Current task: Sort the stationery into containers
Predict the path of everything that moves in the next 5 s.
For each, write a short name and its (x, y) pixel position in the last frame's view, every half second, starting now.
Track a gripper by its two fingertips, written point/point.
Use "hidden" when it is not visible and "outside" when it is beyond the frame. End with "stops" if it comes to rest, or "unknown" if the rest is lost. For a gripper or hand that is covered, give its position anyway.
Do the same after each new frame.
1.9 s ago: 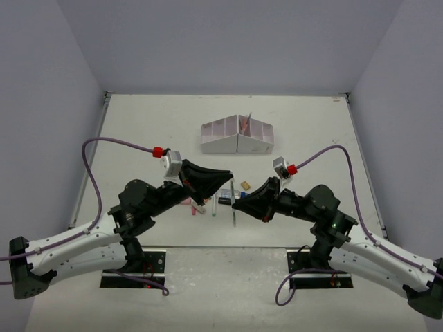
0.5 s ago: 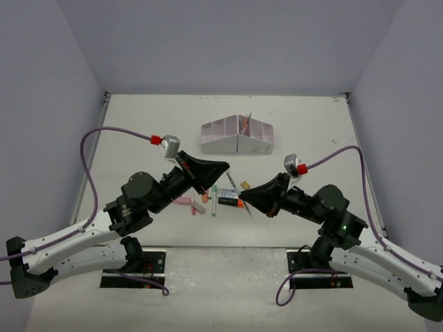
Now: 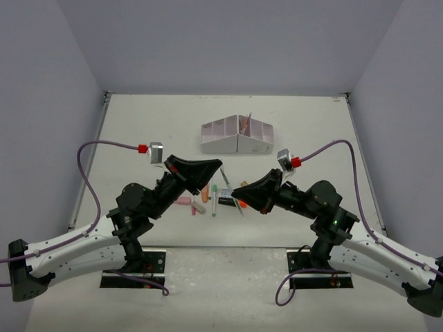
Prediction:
thin green pen: (232, 192) (230, 186) (228, 182) (228, 180) (226, 179) (230, 186) (231, 188) (233, 188) (235, 186) (235, 184) (235, 180)
robot's left gripper: (220, 160)/(220, 160) (215, 158)/(215, 158) (216, 155)/(216, 156) (219, 159)/(221, 160) (229, 163)/(229, 163) (234, 171)/(234, 171) (228, 157)/(237, 171) (239, 160)/(244, 167) (243, 168)/(243, 169) (243, 164)/(243, 165) (243, 162)/(244, 162)
robot's right gripper: (233, 192)/(233, 191) (232, 185)/(232, 185) (229, 181)/(229, 181) (229, 180)/(230, 179) (228, 180)/(228, 180) (220, 186)/(221, 185) (222, 190)/(222, 189) (224, 191)/(225, 190) (226, 190)/(227, 188) (228, 182)/(229, 181) (226, 180)/(227, 179)

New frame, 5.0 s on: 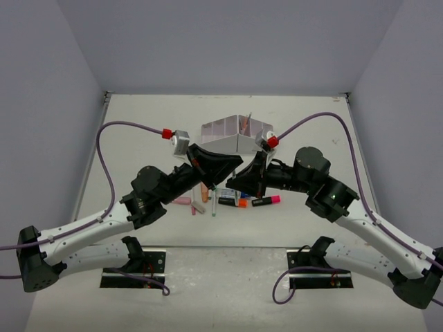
thin green pen: (235, 181) (243, 156) (252, 130) (254, 109) hidden hidden (248, 124) stops
robot's left gripper: (243, 162)/(244, 163) (237, 156)/(241, 159) (175, 146)/(203, 146) (165, 173)/(192, 175) (157, 175)/(184, 177) (150, 177)/(177, 178) (145, 178)/(174, 177) (178, 177)/(205, 181) (226, 175)/(241, 194) (226, 179)/(232, 199) (224, 182)/(227, 195)
robot's right gripper: (227, 180)/(227, 179) (220, 176)/(220, 175) (231, 157)/(232, 156) (251, 102)/(253, 102) (245, 110)/(249, 109) (239, 114)/(255, 111) (231, 163)/(244, 157) (246, 178)/(268, 172) (269, 170)/(290, 168) (274, 174)/(295, 172) (279, 175)/(298, 172)

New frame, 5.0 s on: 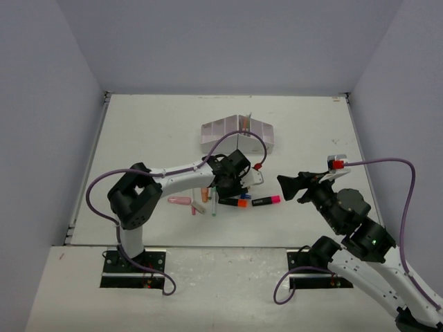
blue-capped clear glue bottle: (234, 194) (235, 193) hidden hidden (254, 170) (262, 162) (268, 138) hidden hidden (260, 138) (260, 138)
robot's left gripper: (223, 183)/(227, 195) (225, 187)/(227, 196) (226, 187)/(227, 194) (234, 170)/(238, 177) (248, 173)/(251, 181) (250, 171)/(255, 183) (206, 162)/(229, 173) (171, 166)/(197, 175) (161, 172)/(187, 180) (160, 174)/(186, 181) (169, 176)/(195, 182)
robot's right gripper: (279, 175)/(298, 172) (277, 176)/(297, 172) (277, 176)/(296, 172) (277, 172)/(294, 171) (255, 165)/(267, 163) (256, 163)/(262, 162) (270, 130)/(277, 130) (257, 112)/(265, 112) (255, 118)/(263, 118) (254, 114)/(267, 114) (253, 148)/(265, 145)

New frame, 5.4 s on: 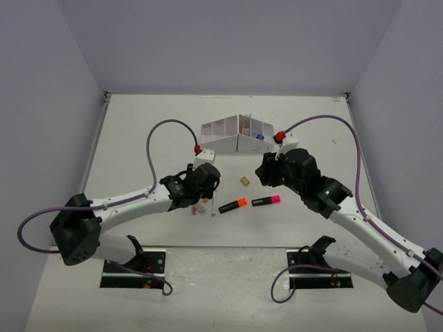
white marker with dark green cap: hidden (210, 185) (210, 185) (212, 180) (219, 176) (229, 169) (237, 154) (239, 119) (234, 126) (228, 129) (228, 129)
robot's left gripper: (197, 183)/(209, 186) (207, 175)/(212, 176) (210, 179)/(214, 179) (212, 179)/(213, 179) (220, 168)/(221, 169) (229, 178)/(229, 179) (223, 167)/(236, 184) (172, 161)/(195, 163) (176, 178)/(200, 180) (199, 190)/(212, 192) (209, 199)/(217, 201)
robot's right gripper: (257, 171)/(266, 168) (261, 177)/(270, 175) (261, 178)/(270, 175) (257, 179)/(267, 176) (240, 177)/(248, 173) (228, 171)/(235, 169) (231, 167)/(233, 166) (242, 107)/(244, 106) (232, 117)/(238, 116) (245, 115)/(257, 113) (255, 146)/(266, 144)

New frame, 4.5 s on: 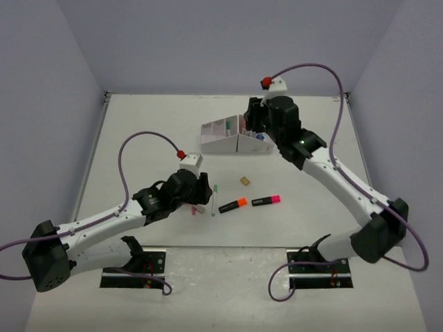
white marker with light green cap: (214, 201) (214, 201) (215, 199) (217, 193) (224, 182) (231, 173) (235, 116) (233, 124) (231, 129) stops
robot's left gripper: (199, 190)/(212, 192) (209, 199)/(217, 201) (218, 198)/(219, 199) (219, 188)/(220, 188) (222, 185)/(223, 185) (217, 179)/(234, 189) (181, 173)/(206, 177) (177, 179)/(201, 182) (179, 189)/(202, 191) (188, 190)/(195, 190) (191, 191)/(194, 191)
robot's right gripper: (245, 115)/(257, 113) (255, 146)/(266, 144) (255, 149)/(265, 146) (241, 161)/(251, 158) (224, 172)/(232, 169) (224, 171)/(225, 170) (235, 98)/(237, 98) (232, 109)/(234, 109) (232, 109)/(244, 108) (238, 138)/(245, 137) (240, 155)/(247, 153)

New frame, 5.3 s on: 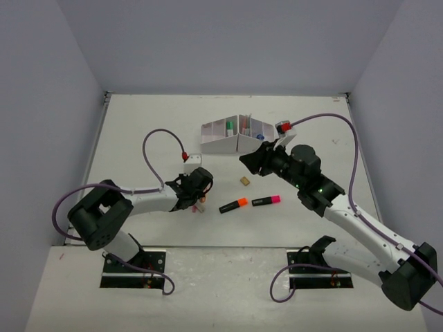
white marker with pink cap: (194, 197) (197, 183) (201, 174) (205, 168) (210, 165) (213, 163) (225, 180) (234, 196) (234, 207) (233, 213) (229, 206)
long beige eraser: (199, 205) (209, 203) (211, 202) (211, 202) (211, 202) (211, 202) (211, 202) (211, 202) hidden hidden hidden
robot's left gripper: (195, 188)/(195, 188) (197, 171)/(197, 171) (196, 158)/(196, 158) (201, 157)/(201, 157) (199, 159)/(199, 159) (196, 165)/(197, 165) (195, 160)/(215, 168) (207, 172)/(220, 195) (227, 208)/(224, 227) (226, 220)/(225, 223) (225, 220)/(225, 223)
robot's right gripper: (240, 157)/(247, 155) (231, 173)/(237, 171) (209, 195)/(212, 192) (205, 188)/(207, 186) (206, 185)/(207, 184) (218, 178)/(219, 178) (231, 172)/(232, 171) (253, 209)/(254, 207) (249, 221)/(249, 219) (249, 220)/(249, 217) (235, 202)/(235, 200)

